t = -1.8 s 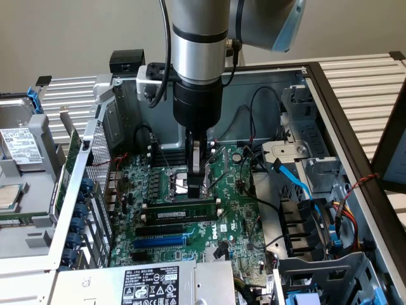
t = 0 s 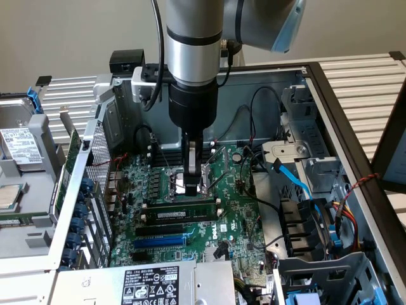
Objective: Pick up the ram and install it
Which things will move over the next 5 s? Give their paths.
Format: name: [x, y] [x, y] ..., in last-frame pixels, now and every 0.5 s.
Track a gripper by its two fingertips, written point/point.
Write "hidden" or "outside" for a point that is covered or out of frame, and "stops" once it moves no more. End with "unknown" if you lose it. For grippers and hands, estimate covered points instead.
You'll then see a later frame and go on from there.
black gripper: [191, 196]/[191, 192] [190, 196]/[190, 192] [188, 196]/[188, 193] [187, 197]/[187, 193] [186, 197]/[186, 193] [185, 197]/[185, 194] stops

